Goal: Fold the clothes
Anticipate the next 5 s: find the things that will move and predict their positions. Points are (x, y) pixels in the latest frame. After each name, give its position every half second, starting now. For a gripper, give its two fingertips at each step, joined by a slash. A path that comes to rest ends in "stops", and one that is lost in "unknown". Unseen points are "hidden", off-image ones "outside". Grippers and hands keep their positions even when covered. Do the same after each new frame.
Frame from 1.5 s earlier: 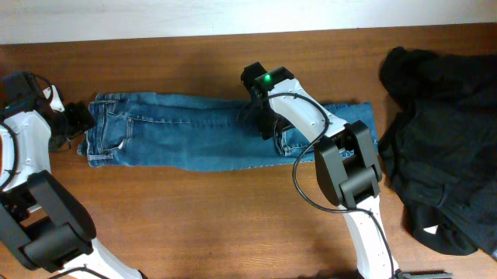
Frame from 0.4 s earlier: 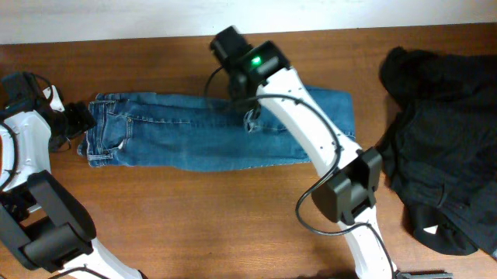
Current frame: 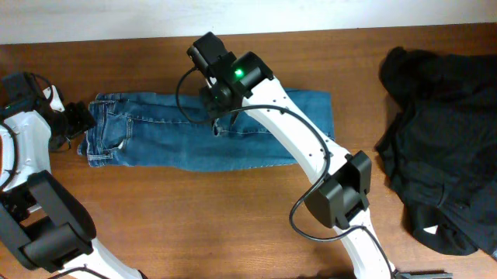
blue jeans: (208, 130) (207, 131) (205, 133) (205, 133) (205, 133) (205, 133) (205, 133) (202, 134) (145, 124) (154, 118) (157, 115)
robot's left gripper: (66, 135)/(91, 120) (66, 135)/(92, 120) (66, 136)/(92, 120) (66, 136)/(92, 120) (68, 136)/(93, 120) (71, 124)/(103, 111) (90, 129)/(118, 122) (106, 128)/(108, 127) (43, 113)/(46, 112) (74, 89)/(77, 88) (83, 84)/(86, 84)
robot's right gripper: (218, 101)/(218, 101) (193, 119)/(193, 119) (197, 125)/(213, 117) (298, 108)/(314, 107) (288, 131)/(301, 130) (316, 93)/(334, 93) (315, 95)/(333, 95) (315, 96)/(333, 96) (316, 98)/(334, 99) (293, 97)/(302, 96) (269, 117)/(277, 115)

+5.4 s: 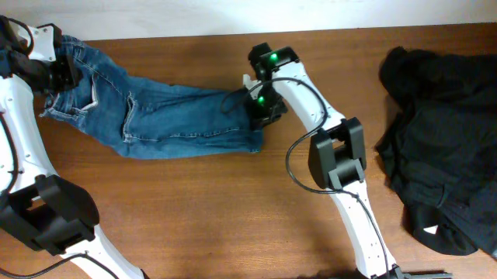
blue jeans: (148, 111) (148, 110) (162, 110) (177, 111) (196, 115) (218, 121) (233, 126) stops
robot's left gripper: (77, 76)/(80, 75) (90, 75)/(93, 74) (128, 69)/(131, 69) (161, 73)/(164, 72) (173, 73)/(176, 73) (212, 85)/(215, 85) (253, 102)/(279, 116) (192, 80)/(221, 89) (128, 77)/(160, 77) (126, 79)/(159, 79) (129, 84)/(161, 83)
robot's right gripper: (251, 128)/(259, 126) (243, 134)/(250, 131) (243, 134)/(250, 132) (242, 136)/(253, 133) (269, 106)/(284, 105) (291, 93)/(306, 93) (312, 86)/(326, 88) (290, 89)/(305, 91) (277, 123)/(296, 123) (271, 120)/(291, 122) (256, 134)/(277, 136)

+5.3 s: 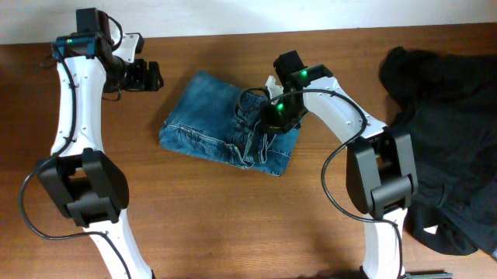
blue jeans: (230, 126) (242, 125) (248, 128) (248, 129) (255, 129) (278, 132) (303, 136) (313, 140) (317, 141) (319, 142) (290, 144)
robot's right gripper: (260, 132)/(261, 132) (278, 111)/(278, 111) (290, 128)/(308, 127) (275, 132)/(291, 133) (277, 138)/(277, 138) (315, 132)/(316, 132) (343, 144)/(345, 144) (350, 158)/(360, 158) (331, 119)/(339, 118) (324, 140)/(332, 139) (336, 162)/(345, 162)

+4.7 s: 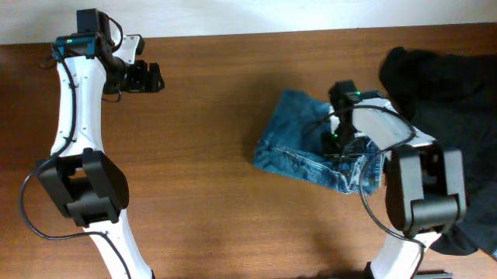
blue jeans: (320, 143) (270, 145) (233, 153) (233, 153) (233, 154) (241, 149) (246, 146) (245, 146) (243, 143) (242, 136) (243, 136)
robot's left gripper: (130, 86)/(162, 85) (131, 86)/(163, 84) (131, 86)/(163, 85) (143, 87)/(175, 86) (184, 105)/(212, 106) (189, 133)/(209, 132) (183, 135)/(208, 133) (180, 87)/(209, 89) (202, 130)/(229, 132) (204, 129)/(229, 132) (211, 116)/(236, 121)
robot's right gripper: (334, 162)/(341, 161) (314, 154)/(324, 152) (245, 170)/(258, 160) (257, 147)/(272, 136) (270, 183)/(283, 174) (283, 135)/(295, 130) (282, 103)/(305, 91) (286, 143)/(297, 138) (279, 136)/(290, 131) (282, 121)/(296, 115) (283, 112)/(303, 102)

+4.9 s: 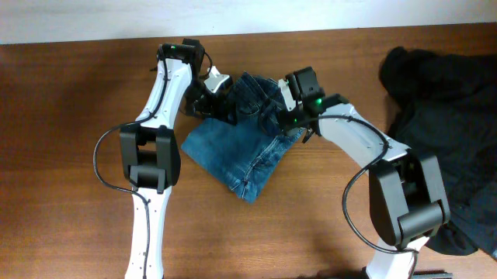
blue jeans: (242, 136) (246, 134) (250, 132) (253, 130) (253, 130) (253, 130) (256, 131) (239, 133) (191, 134) (96, 132) (74, 130)
robot's left gripper: (210, 116)/(235, 121) (213, 120)/(236, 126) (219, 129)/(239, 134) (221, 136)/(239, 139) (219, 127)/(243, 126) (222, 126)/(238, 125) (233, 127)/(244, 127) (236, 131)/(239, 131) (153, 129)/(157, 128) (66, 143)/(71, 142) (37, 125)/(43, 123)
robot's right gripper: (283, 121)/(302, 113) (274, 134)/(287, 128) (263, 136)/(274, 131) (279, 131)/(290, 126) (279, 131)/(291, 126) (280, 132)/(291, 127) (281, 132)/(293, 127) (283, 133)/(297, 128) (293, 77)/(315, 68) (298, 81)/(320, 73) (298, 82)/(320, 73)

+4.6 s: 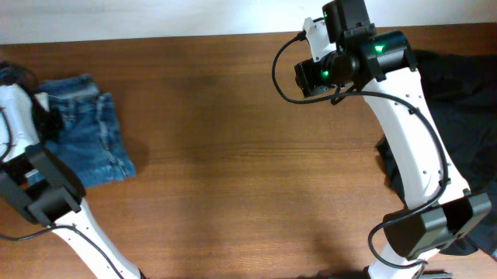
blue jeans: (78, 132) (73, 129) (69, 127) (66, 126) (66, 126) (57, 127) (50, 128) stops
robot's left gripper: (49, 141)/(54, 139) (38, 123)/(44, 122) (11, 125)/(51, 116) (89, 88)/(92, 87) (117, 123)/(121, 123) (103, 156)/(103, 156) (92, 157)/(93, 157) (125, 138)/(125, 138) (169, 100)/(200, 104) (168, 95)/(202, 100) (143, 109)/(184, 116)
robot's right gripper: (298, 82)/(320, 73) (299, 83)/(320, 74) (299, 84)/(321, 75) (299, 84)/(321, 75) (300, 88)/(322, 79) (301, 87)/(322, 79) (300, 88)/(323, 79) (291, 87)/(327, 71) (286, 72)/(321, 58) (335, 92)/(372, 92) (358, 116)/(404, 116)

